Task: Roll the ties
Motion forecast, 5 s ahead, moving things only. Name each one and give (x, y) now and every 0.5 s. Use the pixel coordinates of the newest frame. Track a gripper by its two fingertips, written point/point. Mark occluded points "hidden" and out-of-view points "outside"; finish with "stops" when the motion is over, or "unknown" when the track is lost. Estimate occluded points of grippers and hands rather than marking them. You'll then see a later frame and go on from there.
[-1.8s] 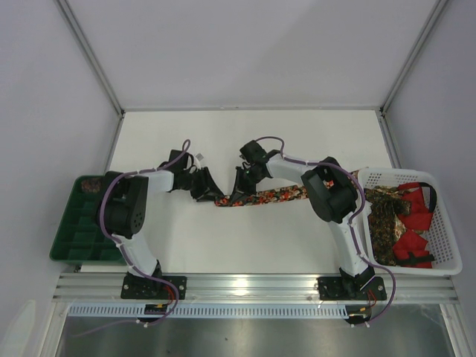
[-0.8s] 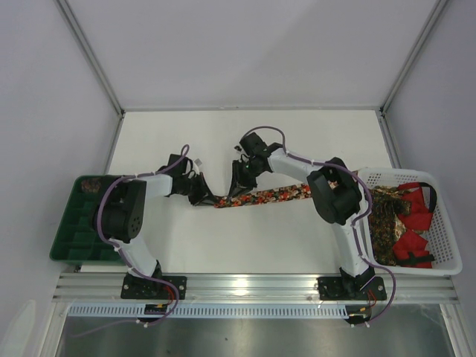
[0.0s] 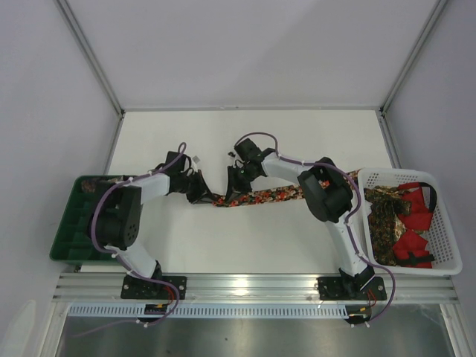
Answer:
robot's left gripper: (216, 201)/(216, 201) (222, 197)/(222, 197) (227, 195)/(227, 195) (233, 195)/(233, 195) (238, 198)/(238, 198) (245, 201)/(245, 201) (244, 202)/(249, 199) (243, 203)/(249, 201) (242, 204)/(249, 201) (225, 199)/(235, 195) (230, 208)/(240, 200)
robot's right gripper: (226, 202)/(227, 202) (222, 201)/(223, 201) (224, 203)/(224, 203) (231, 201)/(232, 201) (251, 198)/(251, 198) (252, 202)/(252, 202) (253, 192)/(253, 192) (244, 190)/(245, 190) (244, 198)/(244, 198) (247, 200)/(247, 200) (248, 199)/(248, 200)

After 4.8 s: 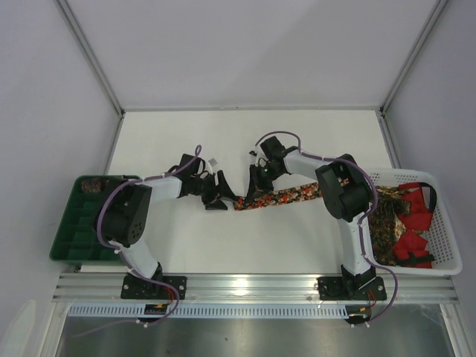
robot's left gripper: (228, 208)/(238, 201) (234, 209)/(243, 201) (239, 207)/(241, 206) (235, 205)/(235, 205) (231, 207)/(231, 207) (229, 206)/(229, 206) (236, 197)/(236, 197) (234, 201)/(234, 201) (239, 203)/(239, 203) (237, 205)/(247, 202) (235, 204)/(247, 202)
robot's right gripper: (248, 200)/(248, 200) (248, 199)/(248, 200) (248, 200)/(248, 200) (246, 200)/(247, 200) (243, 202)/(243, 202) (238, 203)/(239, 203) (234, 202)/(234, 202) (237, 202)/(237, 202) (246, 199)/(247, 199) (251, 193)/(252, 194) (249, 192)/(250, 192)

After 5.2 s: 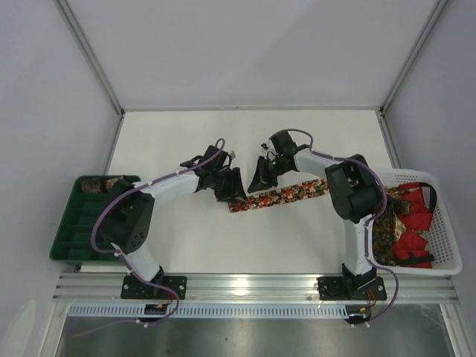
robot's left gripper: (237, 202)/(247, 200) (242, 200)/(248, 199) (241, 200)/(246, 199) (230, 192)/(240, 191) (215, 184)/(234, 191) (233, 178)/(246, 193) (238, 184)/(249, 201) (234, 190)/(245, 208) (236, 196)/(245, 214) (239, 201)/(245, 211) (240, 201)/(245, 210)
robot's right gripper: (249, 191)/(249, 191) (249, 191)/(249, 191) (248, 191)/(248, 192) (239, 191)/(239, 192) (240, 194)/(240, 194) (244, 195)/(244, 195) (264, 170)/(264, 170) (273, 183)/(273, 183) (277, 180)/(277, 180) (281, 178)/(281, 179) (281, 179)/(281, 179)

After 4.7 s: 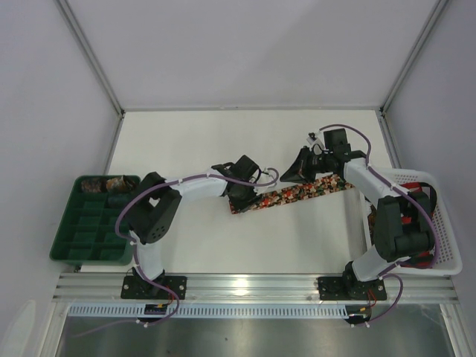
robot's left gripper: (240, 202)/(245, 211) (237, 195)/(246, 212) (240, 202)/(243, 208) (232, 191)/(244, 210) (212, 168)/(229, 175) (213, 200)/(228, 193) (221, 206)/(233, 197) (232, 207)/(243, 198) (236, 204)/(239, 202) (230, 207)/(233, 205) (227, 205)/(232, 202)
robot's right gripper: (281, 179)/(281, 179) (281, 180)/(281, 180) (280, 180)/(280, 180) (280, 180)/(280, 181) (259, 188)/(259, 189) (242, 193)/(242, 193) (244, 199)/(244, 199) (246, 200)/(247, 200) (247, 200)/(247, 200) (240, 205)/(240, 205) (234, 207)/(234, 207)

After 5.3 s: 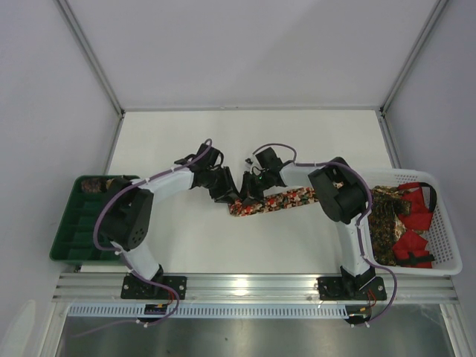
robot's left gripper: (235, 202)/(241, 199) (240, 202)/(246, 199) (242, 205)/(255, 199) (239, 193)/(253, 189) (228, 191)/(247, 194) (238, 194)/(252, 207) (244, 201)/(257, 218) (247, 199)/(257, 217) (247, 200)/(253, 211) (241, 194)/(253, 214) (214, 172)/(232, 178)
robot's right gripper: (235, 206)/(235, 206) (245, 204)/(245, 204) (266, 192)/(267, 192) (251, 198)/(251, 198) (261, 191)/(262, 191) (276, 188)/(277, 189) (278, 189)/(279, 189) (279, 192)/(280, 192) (279, 191)/(280, 192) (279, 191)/(279, 191) (260, 193)/(261, 193)

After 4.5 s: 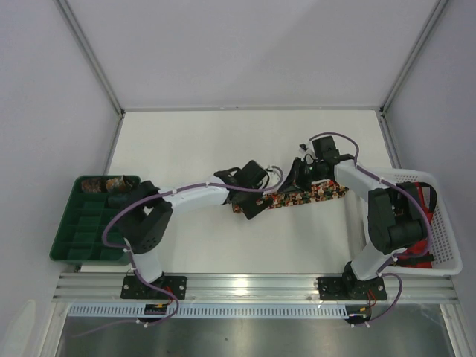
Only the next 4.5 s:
robot's left gripper: (240, 192)/(253, 211) (212, 182)/(230, 184) (215, 208)/(231, 201) (222, 214)/(236, 206) (229, 210)/(240, 200) (235, 209)/(246, 199) (238, 209)/(246, 204) (244, 205)/(250, 201) (245, 203)/(253, 199) (254, 202)/(262, 197)
robot's right gripper: (279, 191)/(279, 191) (255, 194)/(255, 194) (243, 201)/(243, 201) (245, 201)/(246, 201) (248, 200)/(249, 200) (250, 204)/(251, 204) (252, 203)/(252, 203) (251, 203)/(251, 203) (251, 202)/(252, 203) (257, 204)/(257, 204)

